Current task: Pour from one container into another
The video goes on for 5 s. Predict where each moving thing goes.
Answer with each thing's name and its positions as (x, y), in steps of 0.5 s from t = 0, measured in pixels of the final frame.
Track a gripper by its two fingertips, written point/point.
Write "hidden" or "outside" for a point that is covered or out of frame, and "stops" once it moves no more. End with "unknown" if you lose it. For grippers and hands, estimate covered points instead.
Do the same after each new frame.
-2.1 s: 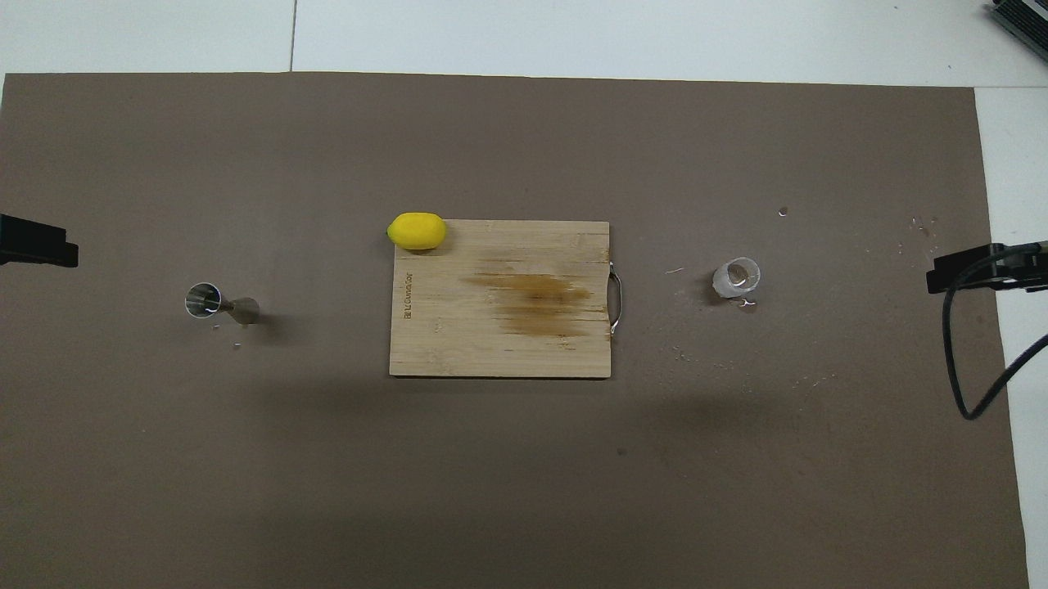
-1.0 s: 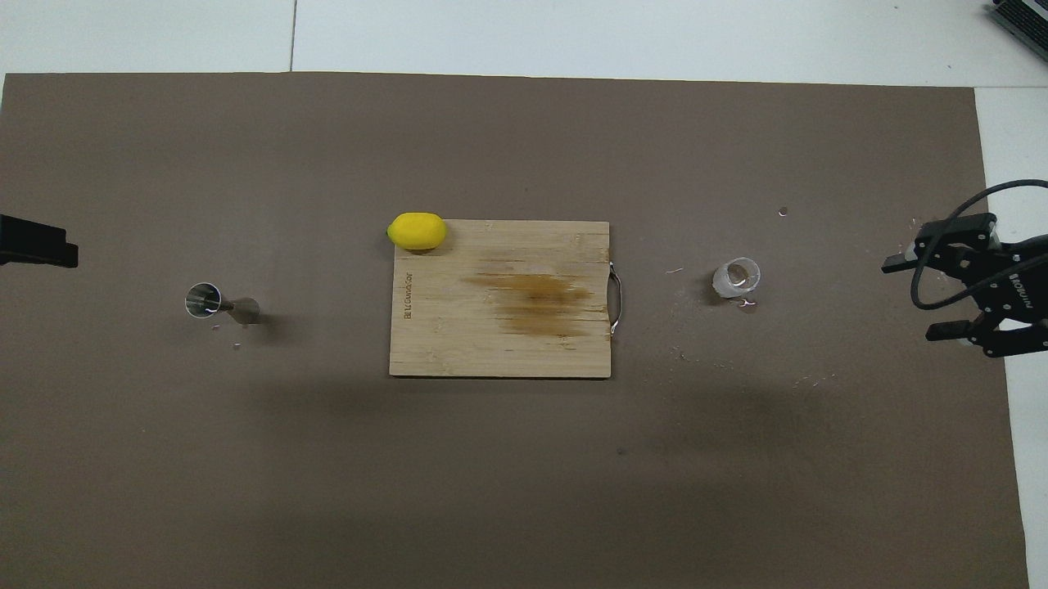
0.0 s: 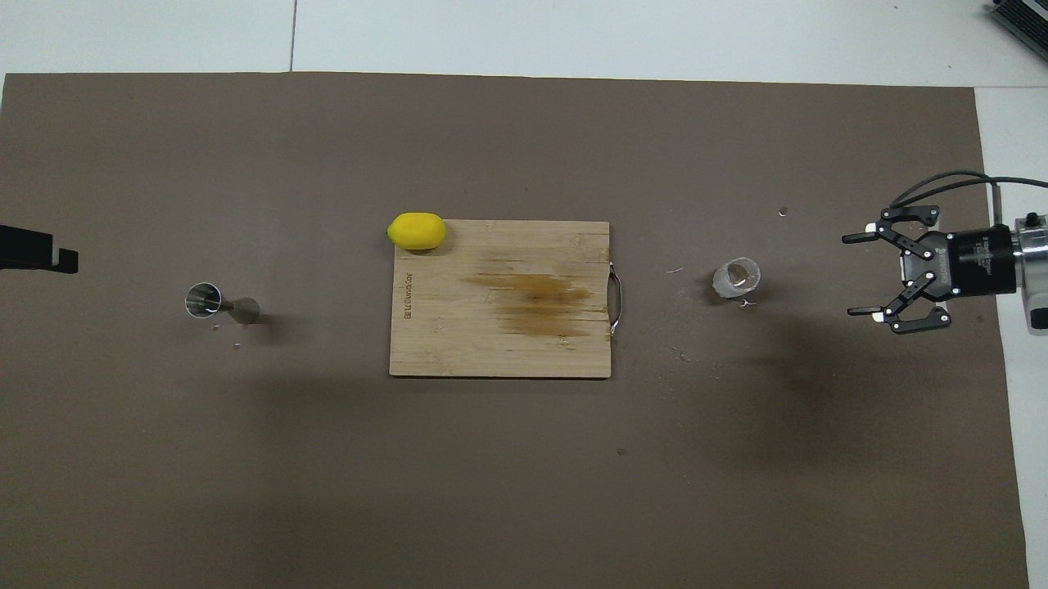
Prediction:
small clear cup: (737, 278) (737, 278) (737, 278) (737, 278) (737, 278) (737, 278) (735, 275) (732, 264) (740, 239) (717, 234) (699, 236)
robot's left gripper: (65, 262)/outside (119, 251)/(69, 256) (112, 252)/(84, 241) (124, 266)/(117, 235) (163, 299)/(164, 248) (165, 329)/(172, 267) (178, 344)/(181, 281) (197, 349)/(199, 287) (209, 345)/(208, 282) (208, 337)/(203, 275) (208, 331)/(202, 270)
robot's right gripper: (848, 308)/(842, 242) (805, 297)/(803, 240) (779, 294)/(778, 239) (749, 301)/(748, 247) (738, 305)/(736, 251) (730, 299)/(729, 255) (726, 290)/(726, 261) (722, 279)/(722, 249) (729, 255)/(729, 221) (704, 255)/(702, 218) (688, 255)/(687, 221)

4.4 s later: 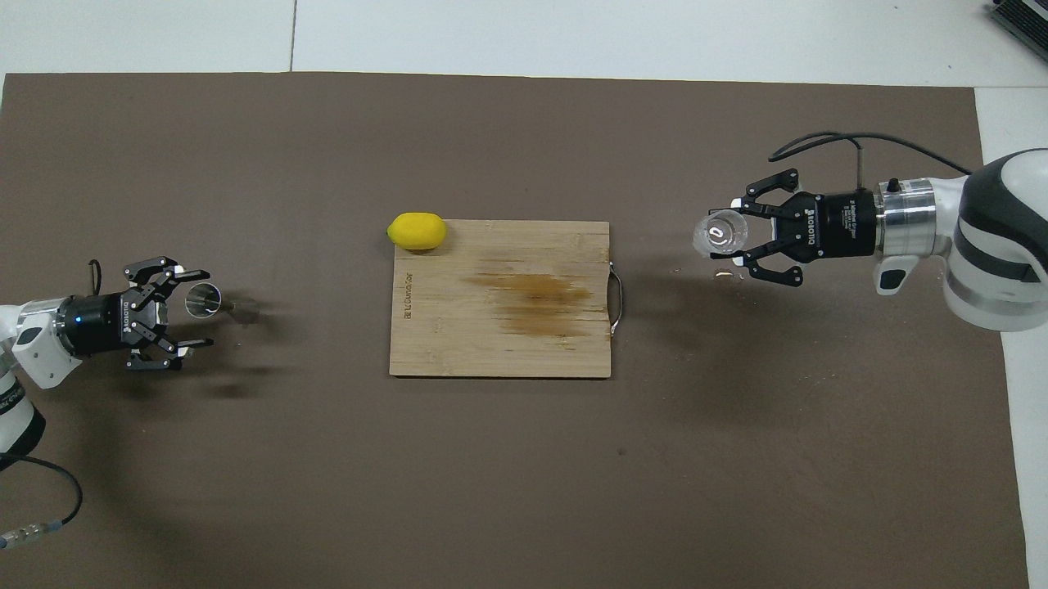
metal jigger: (221, 304) (221, 304) (221, 304) (220, 303) (228, 300) (264, 292) (338, 288) (412, 285) (485, 287) (513, 285) (513, 285)
small clear cup: (720, 234) (702, 235) (698, 236) (699, 233) (701, 226) (698, 216) (689, 214) (690, 210) (692, 209) (690, 208) (676, 218)
robot's left gripper: (208, 339)/(204, 277) (208, 332)/(201, 270) (217, 318)/(211, 274) (219, 312)/(214, 278) (226, 310)/(222, 276) (262, 301)/(259, 266) (345, 297)/(345, 260) (418, 297)/(415, 260) (510, 300)/(504, 264) (530, 297)/(521, 262) (530, 296)/(521, 261)
robot's right gripper: (710, 253)/(708, 216) (690, 255)/(690, 220) (687, 254)/(686, 220) (687, 251)/(688, 218) (690, 246)/(691, 211) (687, 237)/(688, 200) (681, 234)/(682, 196) (676, 233)/(677, 194) (682, 230)/(683, 192) (679, 231)/(680, 191) (664, 241)/(664, 201)

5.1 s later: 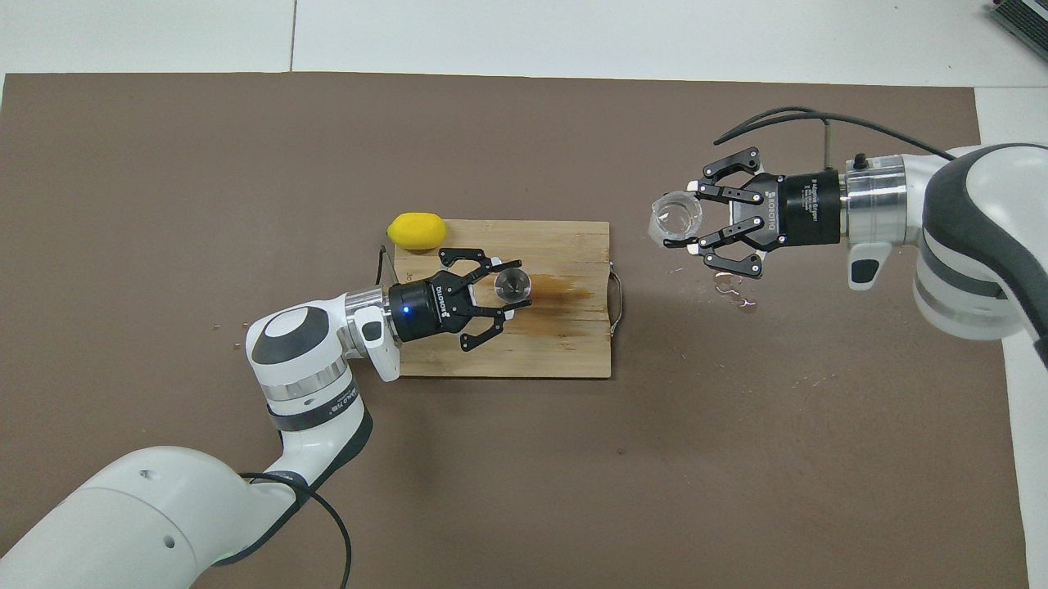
small clear cup: (675, 219) (668, 222) (664, 225) (642, 239) (610, 256) (585, 265) (564, 271) (558, 278) (556, 275) (552, 273) (545, 278)
robot's left gripper: (529, 296)/(520, 261) (529, 295)/(519, 261) (525, 311)/(508, 249) (509, 301)/(490, 240) (452, 296)/(434, 236) (362, 308)/(348, 247) (226, 327)/(222, 262) (142, 308)/(150, 239) (68, 313)/(81, 239) (36, 307)/(49, 224) (34, 315)/(28, 229)
robot's right gripper: (664, 241)/(664, 202) (658, 245)/(657, 205) (653, 248)/(652, 209) (637, 260)/(633, 221) (606, 285)/(600, 246) (574, 288)/(569, 250) (564, 291)/(561, 254) (558, 297)/(555, 261) stops

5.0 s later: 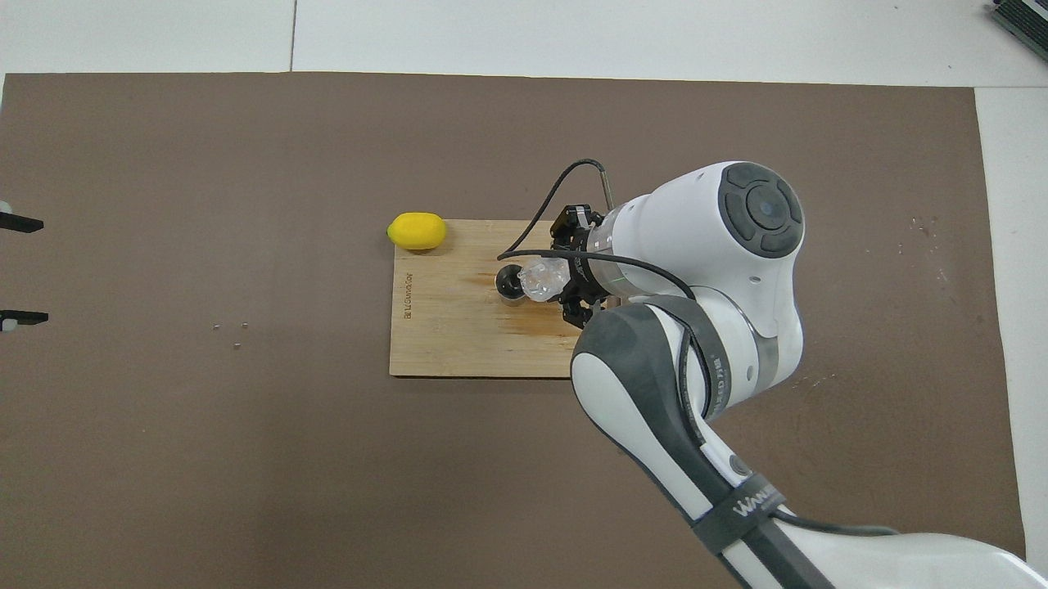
robot's left gripper: (33, 315)/(29, 229) (33, 322)/outside (42, 324)/outside (64, 303)/outside (56, 292)/outside (105, 291)/(8, 263) (114, 269)/(21, 244) (122, 246)/(32, 224) (124, 236)/(33, 222) (121, 221)/(28, 218) (122, 220)/(29, 218)

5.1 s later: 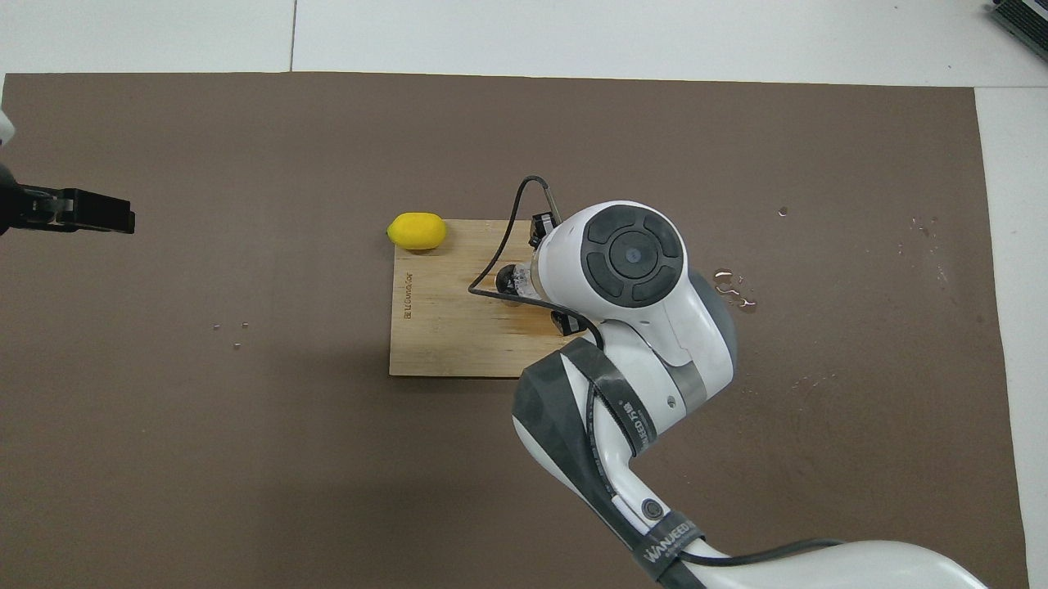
small clear cup: (534, 281) (530, 285) (529, 285) (530, 284) (530, 281) (549, 247) (622, 193) (717, 182) (761, 217) (757, 253) (750, 270)
robot's right gripper: (550, 292)/(541, 257) (545, 295)/(535, 261) (545, 295)/(535, 261) (547, 294)/(537, 259) (545, 294)/(537, 259) (547, 269)/(545, 232) (613, 209)/(617, 168) (722, 203)/(727, 163) (742, 233)/(746, 198) (747, 273)/(749, 240) (740, 286)/(742, 255)

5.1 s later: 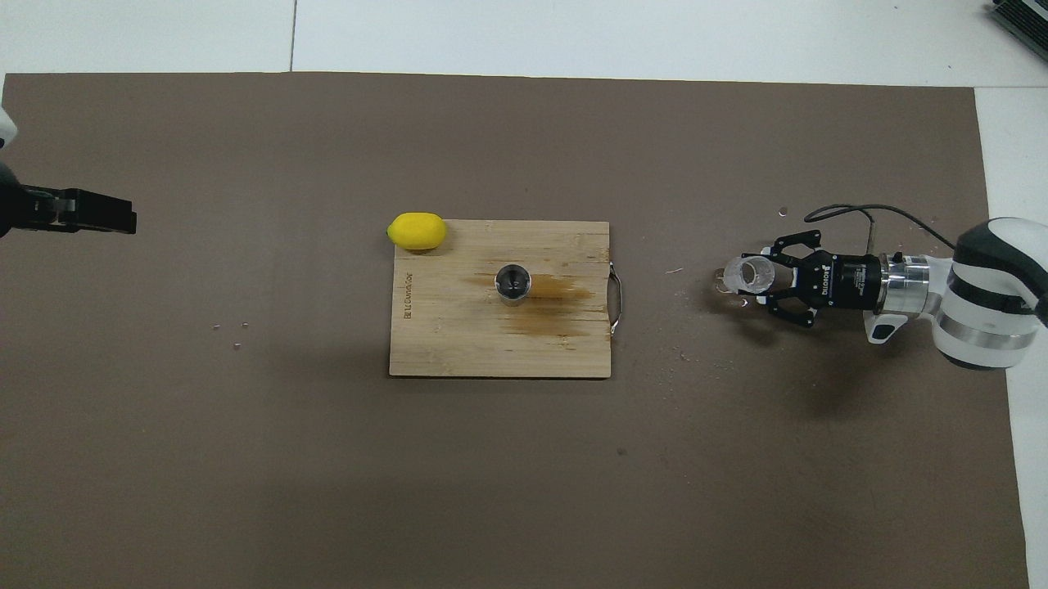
robot's left gripper: (124, 221)/(31, 219) (124, 221)/(31, 219) (124, 221)/(31, 219) (125, 221)/(32, 219) (125, 222)/(32, 219) (115, 237)/(22, 237) (95, 263)/outside stops
robot's right gripper: (737, 289)/(740, 258) (734, 292)/(737, 261) (730, 296)/(733, 266) (733, 306)/(737, 255) (758, 293)/(761, 233) (800, 294)/(790, 229) (853, 277)/(809, 226) (944, 278)/(872, 246) (1026, 296)/(938, 267) (1023, 288)/(931, 271) (1023, 284)/(928, 275)

